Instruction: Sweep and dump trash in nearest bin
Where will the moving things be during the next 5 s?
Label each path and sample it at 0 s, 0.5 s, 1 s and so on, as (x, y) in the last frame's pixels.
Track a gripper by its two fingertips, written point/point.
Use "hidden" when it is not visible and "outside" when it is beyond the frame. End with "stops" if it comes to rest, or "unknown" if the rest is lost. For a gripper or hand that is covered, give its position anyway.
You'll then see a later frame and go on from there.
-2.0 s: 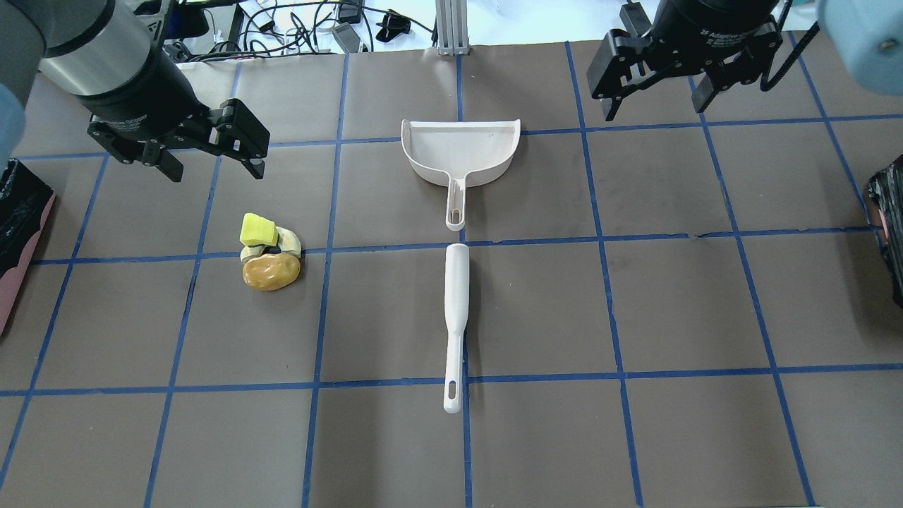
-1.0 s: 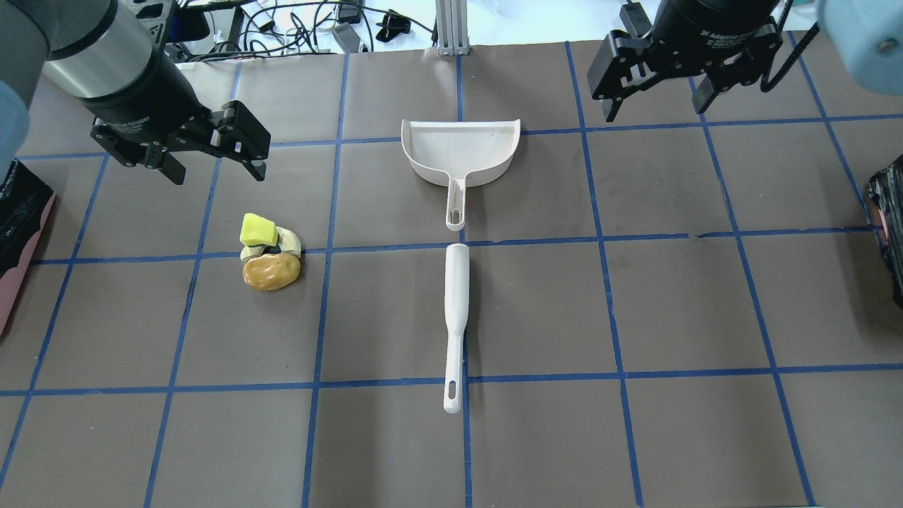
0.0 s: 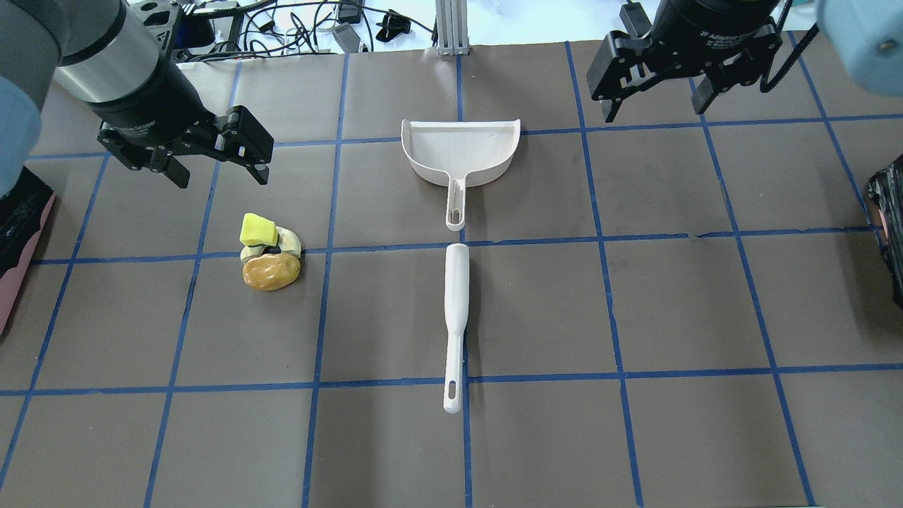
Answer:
white brush: (456, 323) (456, 323) (456, 323) (456, 323) (456, 323) (456, 323) (456, 323) (456, 323) (458, 324) (468, 326) (479, 328)
robot's left gripper: (191, 182)/(264, 178) (191, 182)/(264, 178) (192, 177)/(264, 173) (213, 158)/(280, 154) (257, 126)/(317, 124) (322, 114)/(377, 114) (371, 128)/(422, 130) (403, 156)/(450, 160) (420, 181)/(466, 184) (430, 195)/(473, 196) (439, 202)/(473, 202)
robot's right gripper: (610, 114)/(693, 107) (610, 115)/(692, 108) (594, 179)/(674, 176) (505, 283)/(578, 276) (456, 335)/(519, 325) (427, 374)/(487, 366) (428, 386)/(481, 378) (433, 388)/(476, 382) (440, 390)/(469, 387) (450, 393)/(467, 392) (453, 393)/(471, 397)

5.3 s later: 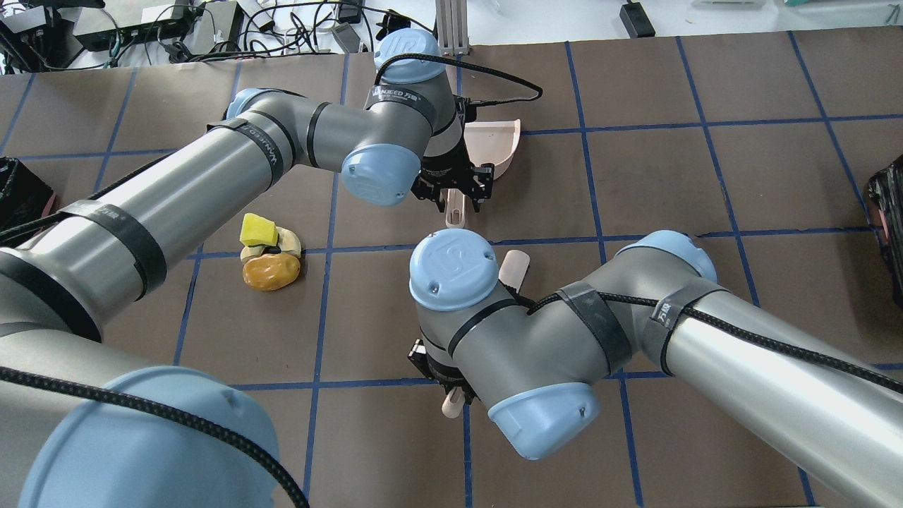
white dustpan: (460, 161) (466, 160) (451, 144) (407, 121) (340, 135) (272, 151) (198, 183) (157, 219) (146, 239) (151, 241) (162, 242)
white brush: (485, 329) (490, 328) (488, 323) (478, 305) (420, 285) (360, 264) (314, 253) (292, 257) (294, 271) (299, 283) (279, 283)
robot's left gripper: (440, 208)/(474, 207) (448, 211)/(466, 211) (433, 198)/(450, 199) (364, 173)/(382, 176) (278, 178)/(293, 185) (184, 184)/(193, 196) (96, 197)/(97, 213) (51, 216)/(47, 232) (44, 226)/(36, 242) (56, 228)/(49, 243) (67, 235)/(61, 250)
robot's right gripper: (453, 389)/(470, 397) (452, 386)/(468, 394) (451, 383)/(467, 392) (441, 364)/(457, 373) (397, 335)/(412, 343) (334, 316)/(349, 324) (291, 307)/(306, 315) (254, 305)/(269, 312) (262, 321)/(276, 328) (265, 334)/(279, 340) (242, 330)/(256, 336)

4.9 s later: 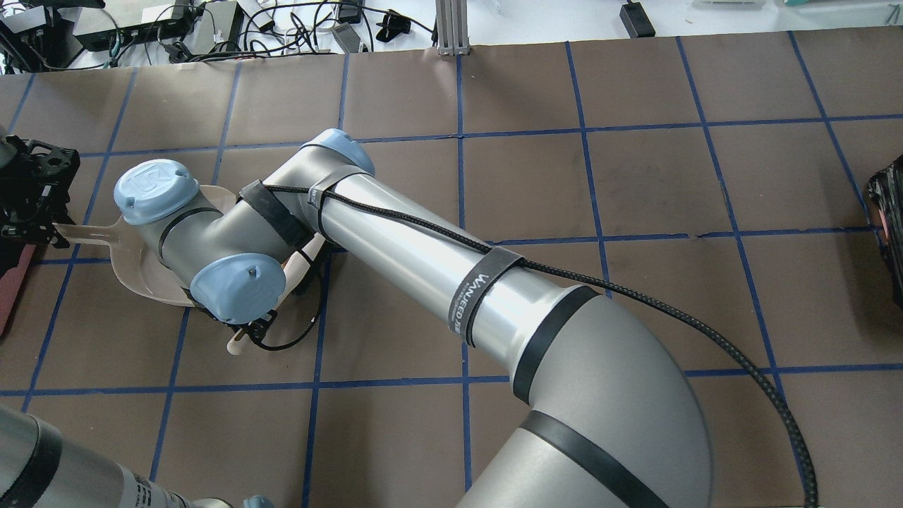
white dustpan: (161, 241) (166, 246) (169, 246) (169, 238) (169, 230) (154, 222) (93, 214) (32, 203) (0, 196) hidden hidden
white brush: (286, 285) (254, 277) (242, 273) (275, 274) (308, 274) (349, 282) (410, 308) (440, 317) (447, 318) (452, 323) (455, 331)
yellow sponge piece: hidden hidden (204, 208) (192, 204) (180, 200) (154, 196) (89, 190) hidden hidden hidden hidden
pale curved food scrap: hidden hidden hidden hidden hidden (168, 209) (106, 202) (40, 190) (3, 182) hidden hidden
golden bread roll: hidden hidden hidden hidden hidden (164, 256) (107, 249) (41, 241) (3, 237) hidden hidden
robot's left gripper: (65, 233)/(58, 248) (75, 241)/(69, 256) (82, 245)/(77, 259) (84, 245)/(79, 259) (84, 239)/(79, 254) (62, 234)/(60, 249) outside outside outside outside outside
robot's right gripper: (248, 332)/(262, 338) (230, 327)/(244, 331) (208, 331)/(225, 331) (218, 333)/(235, 330) (259, 329)/(277, 329) (352, 349)/(369, 349) (425, 382)/(443, 382) (436, 383)/(454, 385) (445, 383)/(463, 385) (449, 386)/(467, 388) (445, 387)/(481, 390)

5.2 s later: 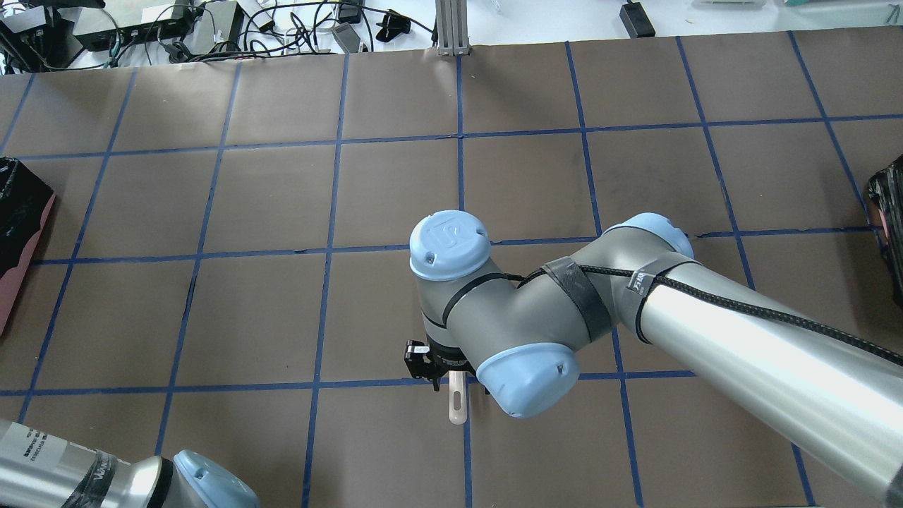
white dustpan: hidden hidden hidden hidden hidden hidden hidden (124, 62) (182, 48) (269, 48) (369, 48)
robot's left gripper: outside outside outside outside outside outside outside (20, 94)/(32, 107) (92, 92)/(108, 101) (216, 99)/(236, 100) (349, 111)/(370, 107)
robot's right gripper: (441, 383)/(487, 386) (433, 322)/(492, 325) (427, 242)/(503, 250) (543, 178)/(626, 183) (641, 119)/(724, 127) (645, 106)/(728, 115) stops

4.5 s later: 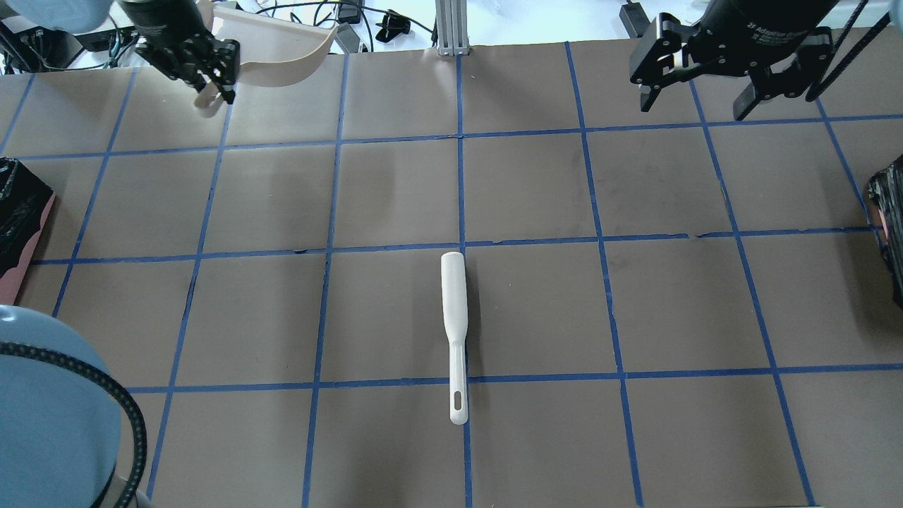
white dustpan: (262, 48) (362, 48) (402, 84) (435, 125) (464, 162) (464, 155) (459, 158) (455, 160) (456, 163) stops
robot's left gripper: (206, 98)/(226, 100) (342, 109)/(362, 106) (419, 130)/(438, 128) (443, 171)/(462, 168) (441, 205)/(459, 203) (441, 199)/(459, 198) (438, 201)/(456, 199) (438, 204)/(456, 202) (440, 206)/(458, 204) (433, 204)/(471, 199) (423, 190)/(476, 183)

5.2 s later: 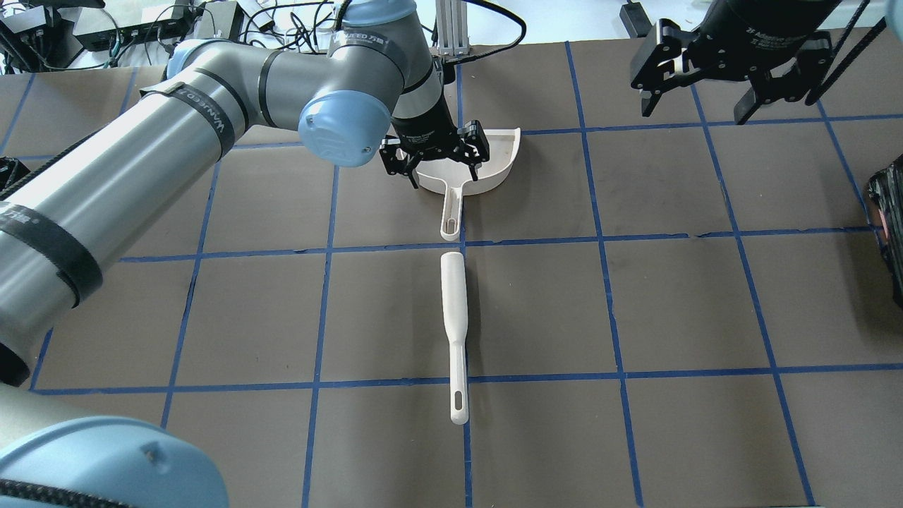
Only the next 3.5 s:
robot's left gripper: (417, 185)/(470, 177) (363, 173)/(419, 166) (309, 162)/(368, 157) (270, 174)/(336, 173) (220, 192)/(285, 197) (175, 185)/(250, 187) (177, 188)/(251, 189) (185, 187)/(257, 188)

